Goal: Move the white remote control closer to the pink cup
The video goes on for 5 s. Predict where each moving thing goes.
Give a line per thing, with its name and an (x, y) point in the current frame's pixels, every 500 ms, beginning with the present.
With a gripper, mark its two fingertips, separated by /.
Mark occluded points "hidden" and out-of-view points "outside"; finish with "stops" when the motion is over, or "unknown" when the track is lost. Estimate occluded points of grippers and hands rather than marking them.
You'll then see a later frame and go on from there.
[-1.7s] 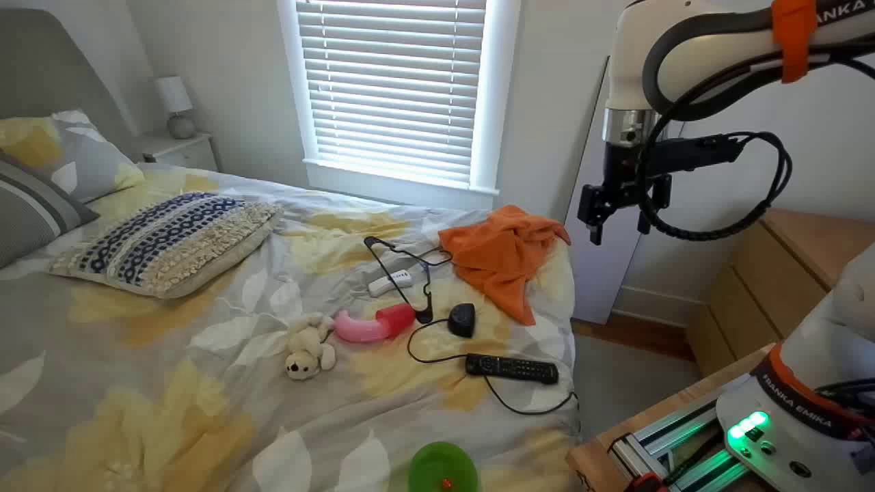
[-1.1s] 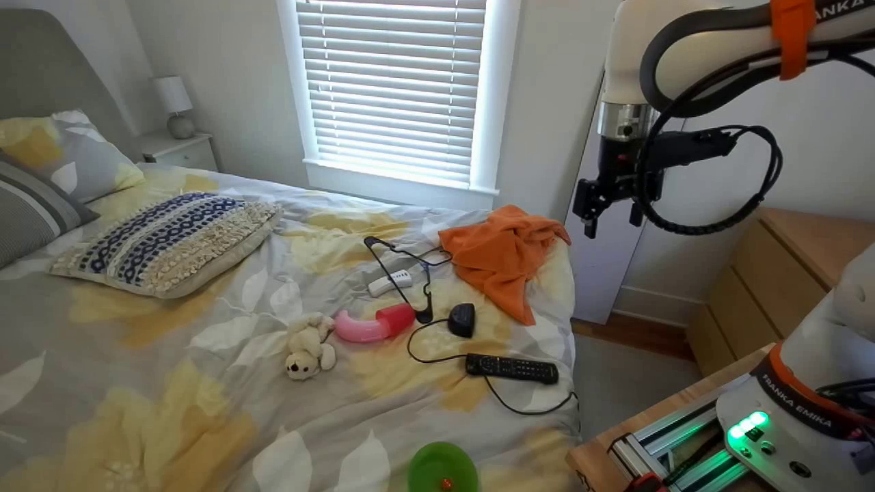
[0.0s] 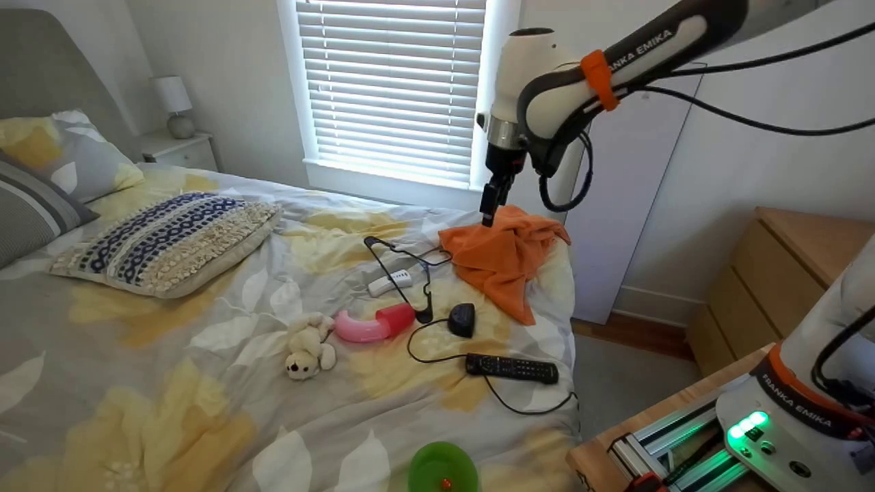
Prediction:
gripper: (499, 205)/(488, 225) (471, 211)/(467, 231) (466, 210)/(462, 230) (465, 209)/(461, 230) (432, 223)/(438, 243) (412, 243)/(423, 262) (407, 253)/(417, 271) (403, 261)/(412, 279) (402, 266)/(413, 284) stops

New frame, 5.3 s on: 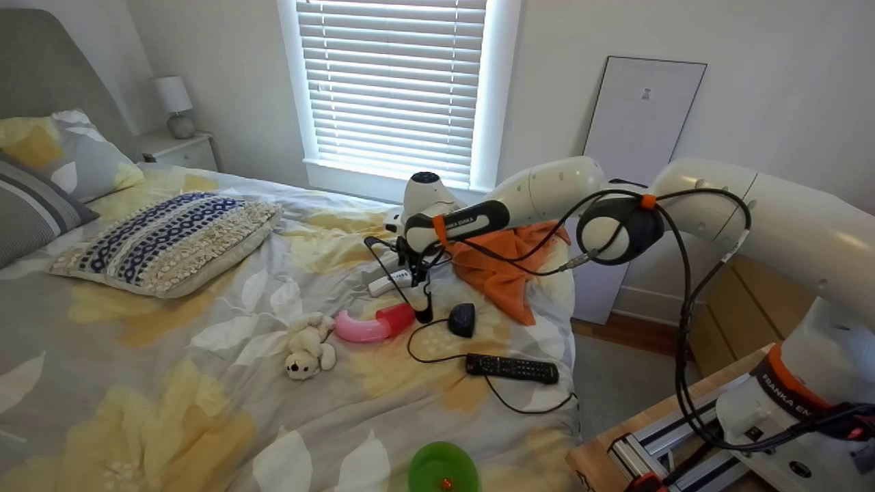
gripper: (402, 266)/(415, 285) (401, 271)/(411, 285) (401, 270)/(402, 273) (397, 260)/(397, 260) (396, 254)/(396, 254) (397, 259)/(397, 259) (406, 264)/(406, 264) (393, 264)/(392, 265) (393, 272)/(393, 272) stops

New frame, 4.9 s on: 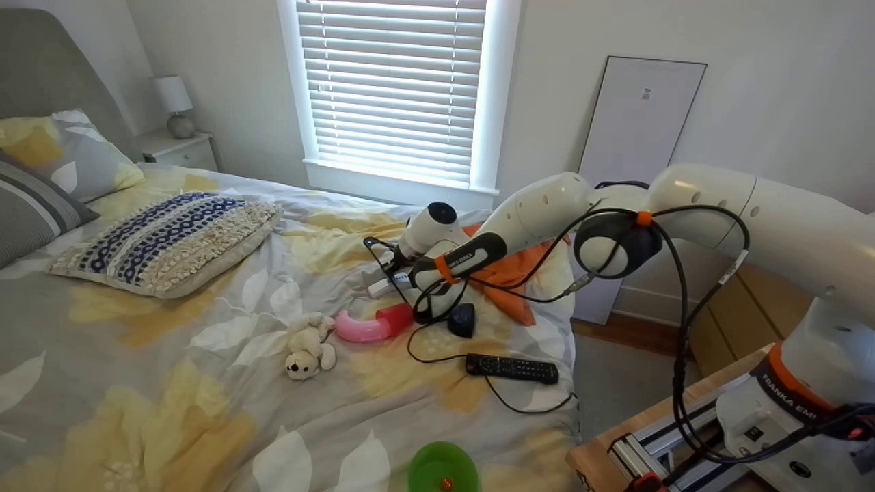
white remote control: (390, 283) (394, 286) (399, 289) (404, 291) stops
gripper: (390, 274)/(390, 274) (393, 280)/(392, 280) (401, 285)/(400, 285) (410, 288)/(410, 288) (428, 292)/(428, 292) (423, 279)/(423, 279) (418, 244)/(416, 245) (445, 218)/(437, 228) (477, 209)/(469, 226) (491, 210)/(482, 228) (490, 210)/(481, 228)

